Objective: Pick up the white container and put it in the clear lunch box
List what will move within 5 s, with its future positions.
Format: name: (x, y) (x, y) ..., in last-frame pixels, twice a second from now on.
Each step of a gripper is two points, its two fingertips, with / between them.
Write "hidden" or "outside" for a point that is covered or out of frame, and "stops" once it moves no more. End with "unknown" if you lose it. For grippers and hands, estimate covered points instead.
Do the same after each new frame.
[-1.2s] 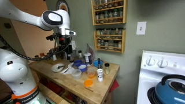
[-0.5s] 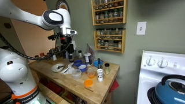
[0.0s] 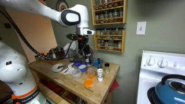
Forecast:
white patterned container: (100, 75) (100, 75) (100, 75) (100, 75) (100, 75) (100, 75) (94, 71) (80, 64) (74, 62) (75, 65) (76, 67)
gripper: (86, 59)/(81, 55) (90, 60)/(86, 56) (99, 66)/(94, 61) (101, 70)/(96, 66) (101, 72)/(96, 68) (100, 74)/(97, 71) (99, 71)/(96, 68) (82, 62)/(78, 60) (75, 60)/(71, 58) (78, 63)/(74, 61) (78, 65)/(74, 63)

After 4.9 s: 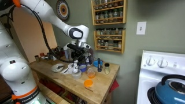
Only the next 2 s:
white patterned container: (76, 66) (77, 69) (76, 71) stops
gripper: (78, 65)/(74, 63) (78, 68)/(74, 66) (78, 70)/(74, 67) (80, 69)/(74, 65) (80, 62)/(73, 58)

